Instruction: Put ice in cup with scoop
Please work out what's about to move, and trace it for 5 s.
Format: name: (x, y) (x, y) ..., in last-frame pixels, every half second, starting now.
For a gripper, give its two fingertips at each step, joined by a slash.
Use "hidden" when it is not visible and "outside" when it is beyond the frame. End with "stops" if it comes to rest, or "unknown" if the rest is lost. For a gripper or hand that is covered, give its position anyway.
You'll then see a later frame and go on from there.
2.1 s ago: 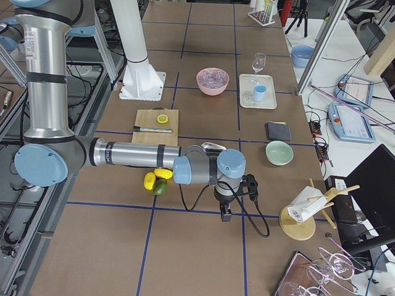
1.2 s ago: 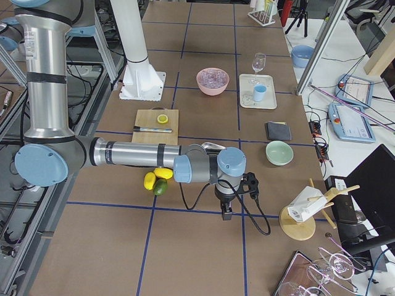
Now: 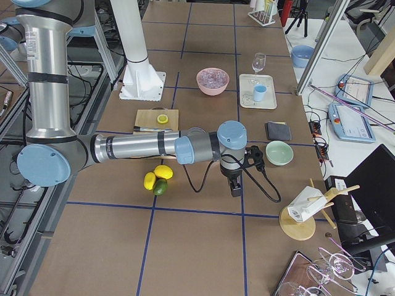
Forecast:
robot's left gripper: outside outside/(236, 2) (238, 23)/(228, 26) (226, 48)/(214, 48) (219, 68)/(206, 68) (216, 73)/(204, 73) stops
robot's right gripper: (228, 173)/(234, 193) (228, 171)/(234, 191) (227, 164)/(235, 183) (226, 158)/(234, 176) (225, 148)/(231, 166) (219, 130)/(223, 146) (206, 126)/(206, 141) (195, 137)/(195, 151) (190, 142)/(190, 155) (188, 144)/(188, 156) (187, 147)/(187, 156)

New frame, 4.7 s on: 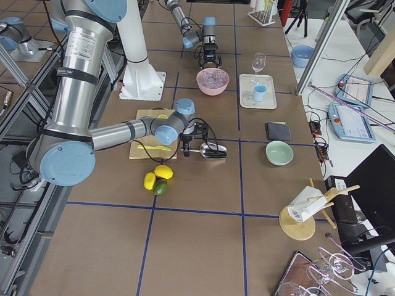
metal ice scoop: (209, 150) (209, 150) (209, 148) (209, 135) (210, 121) (212, 104) (215, 86) (210, 80) (206, 77) stops
robot's right gripper: (187, 145)/(187, 156) (187, 148)/(187, 155) (187, 149)/(187, 152) (189, 140)/(190, 144) (190, 130)/(191, 133) (199, 118)/(202, 120) (201, 94)/(205, 95) (195, 82)/(198, 83) (193, 78)/(196, 79) stops

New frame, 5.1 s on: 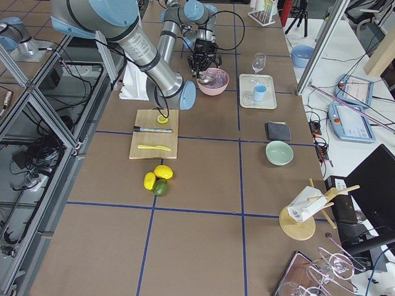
metal ice scoop: (204, 79) (203, 79) (204, 79) (205, 79) (206, 80) (208, 81) (208, 82) (209, 80) (211, 75) (213, 69) (220, 68)
robot's right gripper: (194, 78)/(197, 79) (193, 78)/(197, 79) (192, 79)/(195, 79) (194, 80)/(197, 81) (197, 83)/(200, 84) (197, 86)/(200, 87) (197, 89)/(200, 90) (198, 90)/(201, 91) (199, 85)/(202, 86) (199, 79)/(202, 80) (205, 79)/(208, 80)

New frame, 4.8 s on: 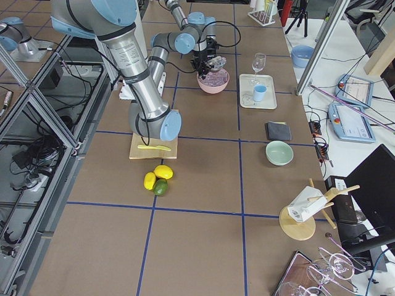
metal ice scoop: (214, 65) (230, 72) (245, 79) (251, 84) (249, 86) (249, 84) (248, 82) (248, 81) (249, 81) (253, 82) (254, 86)
robot's right gripper: (201, 78)/(204, 79) (215, 80)/(217, 82) (232, 84)/(234, 86) (235, 89)/(237, 91) (235, 88)/(237, 89) (236, 84)/(239, 85) (236, 83)/(240, 84) (237, 83)/(240, 84) (237, 83)/(240, 83) (238, 81)/(241, 82) (236, 85)/(238, 88)

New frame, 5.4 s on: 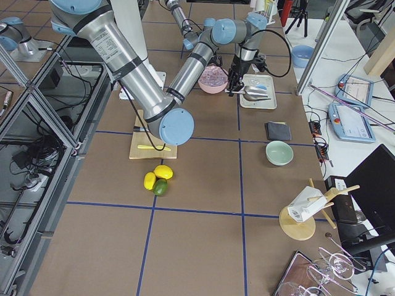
metal ice scoop: (251, 93) (238, 109) (227, 126) (215, 143) (213, 144) (211, 144) (210, 144) hidden hidden hidden hidden
robot's left gripper: (219, 73)/(206, 74) (219, 73)/(206, 74) (219, 73)/(206, 74) (219, 73)/(206, 74) (219, 73)/(206, 74) (219, 73)/(206, 74) (219, 73)/(206, 74) (219, 73)/(206, 74) (219, 72)/(207, 73) (233, 61)/(221, 64) (250, 34)/(240, 39)
robot's right gripper: (229, 93)/(230, 96) (213, 109)/(213, 112) (201, 129)/(200, 132) (193, 141)/(192, 144) (189, 142)/(189, 145) (189, 139)/(188, 144) (198, 129)/(197, 142) (214, 138)/(217, 152) (213, 163)/(220, 180) (199, 172)/(204, 191) (198, 173)/(202, 193)

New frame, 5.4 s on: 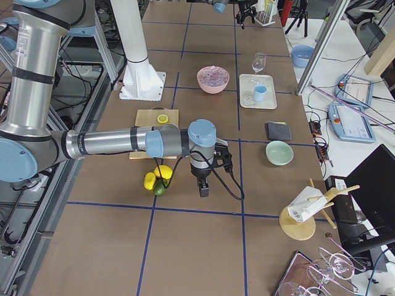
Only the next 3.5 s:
robot's left gripper: (254, 8)/(247, 14) outside outside outside outside stops
robot's right gripper: (199, 177)/(202, 197) (199, 180)/(202, 201) (197, 183)/(199, 204) stops

